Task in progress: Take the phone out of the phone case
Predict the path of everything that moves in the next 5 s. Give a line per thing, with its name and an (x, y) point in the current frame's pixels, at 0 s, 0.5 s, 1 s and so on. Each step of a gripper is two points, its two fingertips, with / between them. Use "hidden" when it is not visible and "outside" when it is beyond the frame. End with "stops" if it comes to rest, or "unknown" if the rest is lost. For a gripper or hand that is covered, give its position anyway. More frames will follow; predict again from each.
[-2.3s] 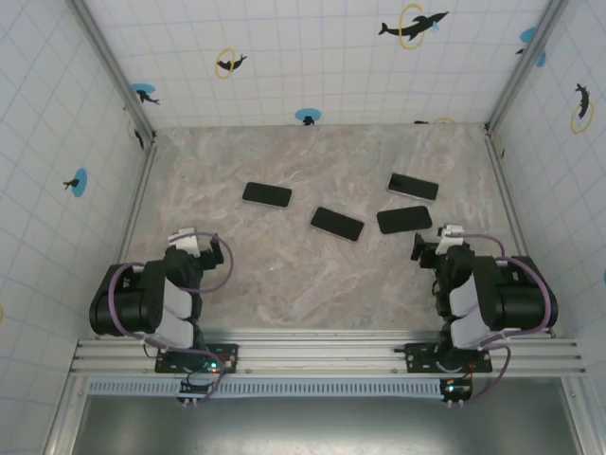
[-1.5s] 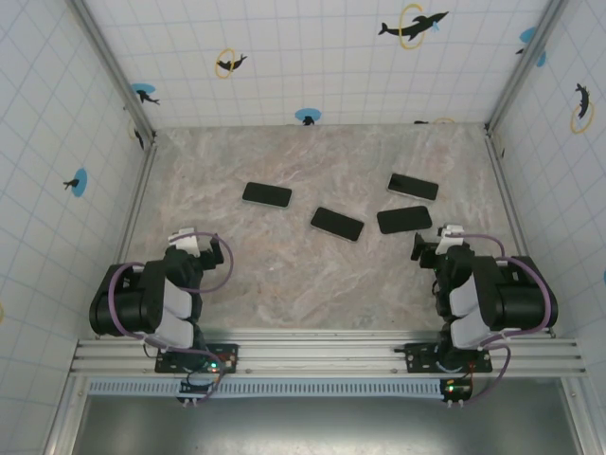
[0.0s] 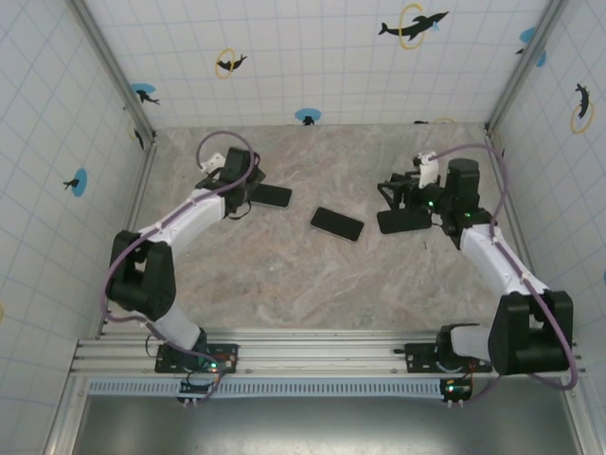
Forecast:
black phone with purple edge: (267, 195) (267, 195) (267, 195) (267, 195) (267, 195) (266, 198) (265, 200) (264, 189) (279, 185) (295, 183) (297, 176)
light blue phone case: (267, 195) (267, 195) (267, 195) (267, 195) (267, 195) (266, 198) (265, 200) (264, 189) (279, 185) (295, 183) (297, 176)
robot's left gripper: (228, 194)/(251, 171) (250, 199)/(269, 175) (257, 197)/(275, 175) (258, 205)/(275, 183) (257, 207)/(274, 186) (256, 212)/(271, 194) (256, 210)/(270, 195) (249, 196)/(266, 180) (271, 189)/(292, 173) (278, 192)/(299, 176) (281, 191)/(302, 175)
robot's right gripper: (378, 185)/(404, 175) (347, 197)/(368, 183) (343, 200)/(364, 186) (341, 205)/(362, 192) (343, 202)/(363, 191) (344, 199)/(364, 189) (347, 201)/(367, 193) (336, 200)/(357, 199) (310, 198)/(326, 199) (301, 192)/(306, 194) (301, 191)/(302, 192)

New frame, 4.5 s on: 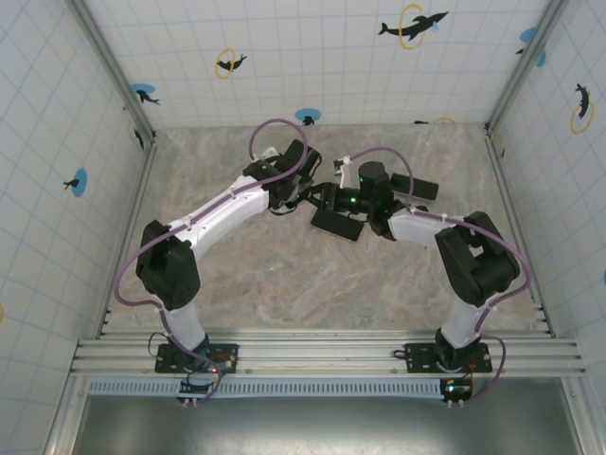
black phone with purple edge: (294, 184) (297, 177) (299, 169) (301, 163) (302, 162) (303, 161) (304, 159) (306, 154) (311, 150) (316, 149) (317, 150)
light blue phone case: (294, 184) (297, 177) (299, 169) (301, 163) (302, 162) (303, 161) (304, 159) (306, 154) (311, 150) (316, 149) (317, 150)
robot's left gripper: (277, 192)/(298, 176) (281, 191)/(302, 175) (268, 192)/(294, 174) (268, 175)/(285, 160) (278, 159)/(291, 147) (295, 154)/(300, 148) (298, 148)/(299, 146) (297, 144)/(297, 143) (306, 141)/(306, 139) stops
robot's right gripper: (301, 193)/(308, 194) (301, 192)/(302, 193) (306, 187)/(307, 188) (313, 176)/(314, 178) (315, 175)/(315, 177) (317, 172)/(318, 173) (317, 174)/(317, 176) (322, 175)/(321, 182) stops

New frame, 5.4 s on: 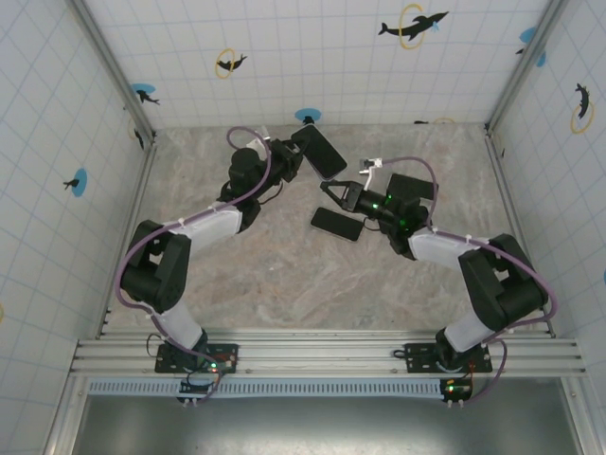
black phone with purple edge: (319, 152) (318, 145) (316, 153) (314, 162) (313, 169) (313, 170) stops
light blue phone case: (319, 152) (318, 145) (316, 153) (314, 162) (313, 169) (313, 170) stops
robot's left gripper: (310, 141)/(310, 139) (313, 131)/(314, 130) (317, 138)/(318, 138) (313, 145)/(314, 147) (314, 152)/(314, 154) stops
robot's right gripper: (323, 184)/(323, 184) (332, 181)/(335, 180) (334, 190)/(340, 180) (329, 204)/(331, 192) (320, 204)/(320, 196) (317, 200)/(317, 195) (317, 202)/(317, 196) (317, 203)/(317, 195) (317, 205)/(317, 198) (316, 206)/(316, 203) (317, 201)/(317, 198)

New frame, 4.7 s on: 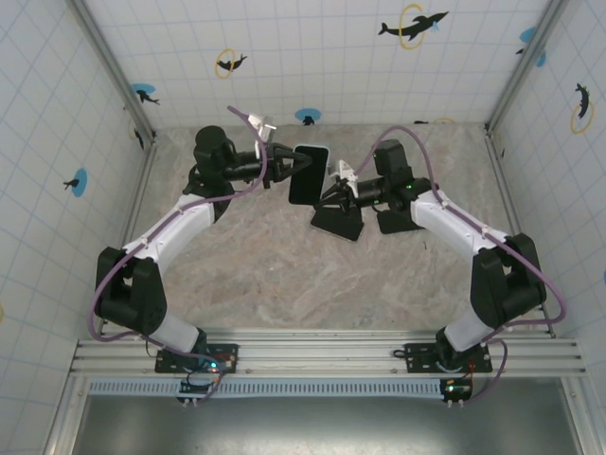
black phone with purple edge: (309, 175) (312, 171) (311, 167) (311, 161) (312, 157) (315, 157) (315, 156) (315, 163) stops
light blue phone case: (309, 175) (312, 171) (311, 167) (311, 161) (312, 157) (315, 157) (315, 156) (315, 163) stops
robot's left gripper: (311, 159)/(311, 160) (314, 155)/(314, 157) (312, 149)/(313, 150) (314, 149)/(315, 149) (305, 138)/(305, 137) (306, 138)/(307, 137) (307, 139)/(308, 138) (307, 146)/(307, 145) stops
robot's right gripper: (314, 207)/(314, 203) (317, 198)/(318, 195) (319, 200)/(320, 193) (330, 190)/(334, 181) (346, 181)/(349, 179) (341, 180)/(342, 180) stops

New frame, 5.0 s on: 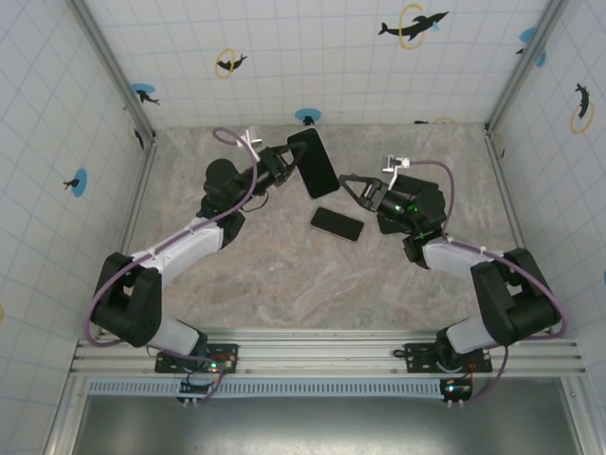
robot's left gripper: (306, 146)/(306, 145) (310, 147)/(310, 146) (313, 148)/(313, 146) (311, 153)/(315, 141) (301, 168)/(307, 152) (313, 194)/(318, 178) (322, 188)/(323, 172) (325, 183)/(324, 168) (332, 190)/(331, 175) (329, 188)/(329, 174) (324, 187)/(323, 174)
robot's right gripper: (340, 177)/(340, 178) (334, 181)/(334, 183) (331, 178)/(330, 180) (331, 177)/(330, 178) (334, 175)/(333, 176) (333, 172)/(333, 173) (331, 172)/(330, 173) (330, 172)/(329, 174) (330, 172)/(330, 173) (330, 171)/(330, 172) (326, 174)/(325, 175)

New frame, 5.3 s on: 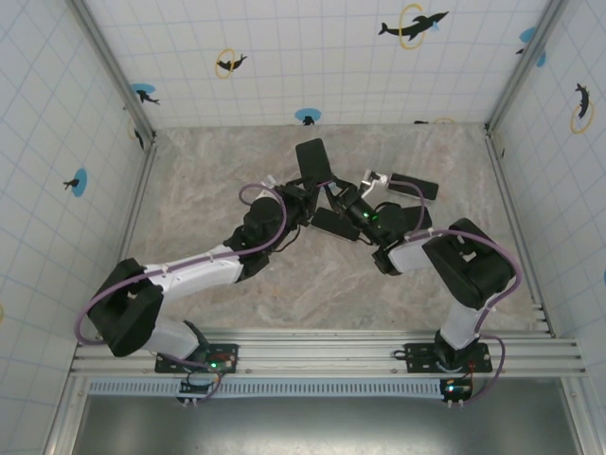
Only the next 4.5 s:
black phone with purple edge: (314, 162) (318, 161) (320, 163) (301, 153) (259, 164) (230, 184) (219, 191) (210, 196) stops
light blue phone case: (315, 166) (319, 167) (321, 171) (322, 177) (317, 177) (294, 181) (280, 184) (269, 186) (266, 191) (264, 190)
robot's left gripper: (318, 183)/(317, 175) (319, 175)/(319, 173) (323, 174)/(323, 172) (304, 169)/(304, 167) (265, 177)/(265, 175) (228, 197)/(229, 195) (211, 205)/(211, 204) (208, 209)/(208, 208) (206, 210)/(207, 206) (207, 217)/(208, 209)
robot's right gripper: (322, 176)/(322, 177) (323, 174)/(323, 175) (327, 181)/(327, 182) (328, 189)/(328, 190) (325, 190)/(325, 191) (301, 191)/(302, 193) (280, 194)/(281, 195) (274, 195)/(275, 197) (272, 199)/(274, 201) (270, 198)/(271, 200)

